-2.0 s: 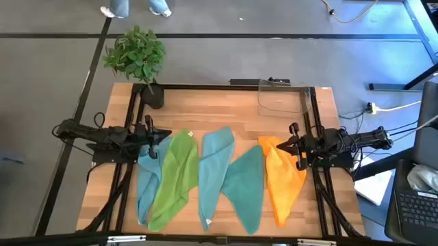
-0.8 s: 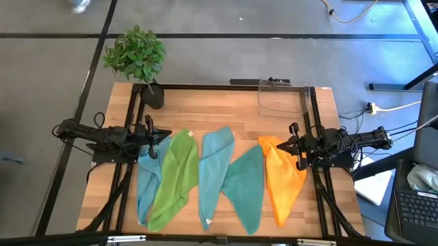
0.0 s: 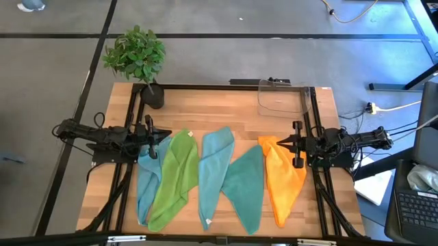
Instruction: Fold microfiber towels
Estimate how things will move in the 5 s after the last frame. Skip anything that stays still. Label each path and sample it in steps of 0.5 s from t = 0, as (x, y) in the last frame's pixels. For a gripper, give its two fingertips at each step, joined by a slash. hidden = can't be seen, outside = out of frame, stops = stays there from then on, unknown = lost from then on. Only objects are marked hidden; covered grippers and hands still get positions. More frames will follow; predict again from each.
robot's left gripper: (172, 132)/(172, 132) (171, 130)/(171, 130) (166, 123)/(166, 123) (184, 127)/(184, 130) (211, 130)/(212, 134) (212, 151)/(213, 157) (206, 158)/(207, 164) (199, 165)/(201, 171) (200, 157)/(202, 164) (201, 162)/(202, 167) (201, 163)/(203, 168)
robot's right gripper: (277, 144)/(277, 143) (276, 143)/(276, 142) (278, 134)/(278, 133) (271, 138)/(273, 127) (261, 141)/(262, 132) (252, 152)/(252, 142) (249, 170)/(248, 160) (249, 173)/(247, 164) stops

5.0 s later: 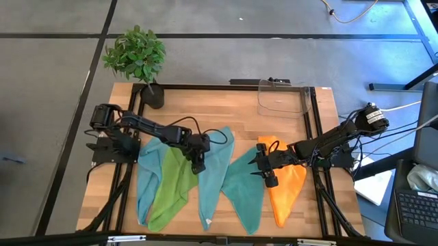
light blue microfiber towel: (214, 169) (214, 169) (216, 170) (221, 176) (230, 179) (234, 180) (235, 180) (236, 180) (236, 180) (233, 178) (216, 163)
teal microfiber towel: (246, 187) (246, 187) (246, 187) (246, 187) (246, 187) (246, 187) (246, 187) (246, 187) (246, 187) (245, 187) (229, 174)
robot's left gripper: (201, 163)/(203, 168) (205, 167)/(206, 169) (225, 169)/(225, 169) (243, 185)/(243, 185) (256, 194)/(256, 194) (259, 190)/(259, 190) (261, 191)/(261, 194) (230, 167)/(231, 171) (210, 160)/(211, 163) (199, 150)/(200, 153) (183, 140)/(185, 143)
robot's right gripper: (251, 174)/(248, 165) (251, 174)/(249, 165) (253, 173)/(251, 163) (258, 166)/(256, 156) (261, 165)/(259, 155) (263, 165)/(261, 155) (263, 165)/(262, 155) (263, 166)/(261, 156) (261, 167)/(259, 158) (260, 169)/(258, 160) (257, 169)/(256, 160)

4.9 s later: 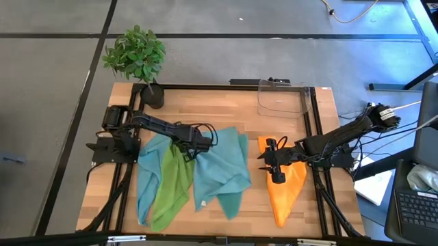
robot's left gripper: (182, 141)/(183, 144) (199, 147)/(200, 150) (201, 171)/(202, 175) (198, 179)/(199, 182) (199, 181)/(201, 184) (208, 194)/(209, 198) (208, 208)/(209, 216) (204, 209)/(205, 218) (205, 204)/(207, 212) (206, 210)/(206, 210) (201, 215)/(201, 215)
robot's right gripper: (259, 169)/(257, 160) (249, 181)/(246, 172) (240, 182)/(237, 173) (238, 176)/(238, 176) (239, 177)/(239, 177) (248, 188)/(248, 188) (256, 189)/(256, 189) (257, 187)/(257, 187) (258, 186)/(258, 186) (258, 186)/(258, 186) (264, 197)/(264, 196)

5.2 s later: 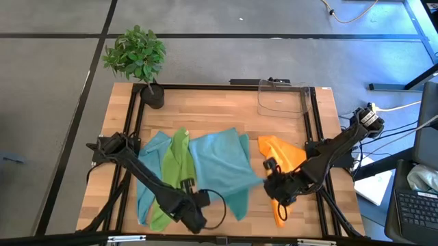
light blue microfiber towel: (222, 165) (222, 145) (222, 124) (222, 139) (222, 153) (222, 165) (221, 168) (220, 161) (219, 159) stops
robot's left gripper: (198, 202)/(198, 202) (199, 146)/(199, 146) (192, 116)/(192, 116) (184, 117)/(184, 117) (183, 163)/(183, 163) (193, 202)/(193, 202) (185, 184)/(185, 184) (186, 164)/(186, 164) (186, 153)/(186, 153) (185, 148)/(185, 148) (185, 144)/(185, 144)
robot's right gripper: (265, 181)/(265, 181) (255, 126)/(255, 125) (259, 97)/(259, 97) (260, 102)/(260, 102) (263, 160)/(262, 159) (271, 196)/(271, 196) (258, 175)/(258, 175) (251, 149)/(251, 148) (249, 140)/(249, 139) (246, 137)/(246, 137) (247, 134)/(247, 134)

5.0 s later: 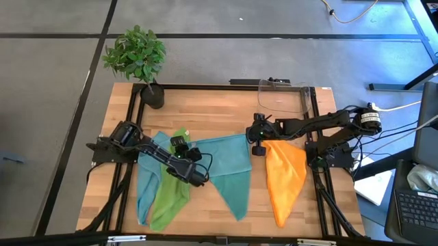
robot's left gripper: (185, 144)/(185, 144) (183, 142)/(184, 145) (183, 142)/(185, 148) (193, 165)/(193, 172) (190, 169)/(191, 177) (195, 181)/(196, 189) (194, 176)/(195, 184) (194, 181)/(195, 185) stops
robot's right gripper: (247, 134)/(247, 134) (247, 135)/(248, 128) (246, 154)/(245, 146) (248, 168)/(246, 161) (248, 169)/(246, 162) (247, 173)/(245, 166) (250, 172)/(248, 165) (250, 172)/(249, 165) (250, 172)/(248, 164) (250, 172)/(249, 170) (248, 175)/(246, 165)

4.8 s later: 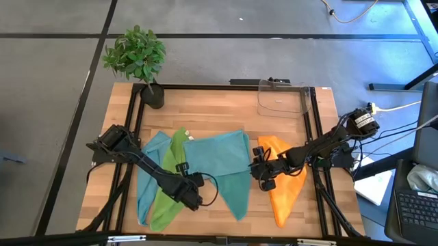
light blue microfiber towel: (217, 154) (217, 154) (220, 153) (226, 147) (227, 146) (227, 147) (227, 148) (227, 149) (229, 153) (231, 159) (233, 162)
teal microfiber towel: (231, 174) (232, 174) (236, 171) (246, 161) (246, 161) (246, 161) (246, 161) (246, 161) (247, 163) (249, 165) (249, 167)
robot's left gripper: (194, 182)/(194, 182) (198, 183)/(198, 183) (198, 185)/(198, 185) (202, 185)/(202, 185) (197, 169)/(197, 169) (193, 168)/(193, 168) (194, 166)/(194, 166) (192, 162)/(192, 162) (190, 170)/(190, 170) (200, 188)/(200, 188) (207, 190)/(207, 194)
robot's right gripper: (250, 173)/(248, 166) (248, 173)/(247, 164) (251, 169)/(251, 166) (259, 148)/(260, 144) (232, 177)/(232, 168) (213, 181)/(211, 173) (209, 175)/(209, 170) (210, 176)/(210, 175) (226, 182)/(226, 182) (235, 192)/(235, 192) (233, 191)/(233, 190)

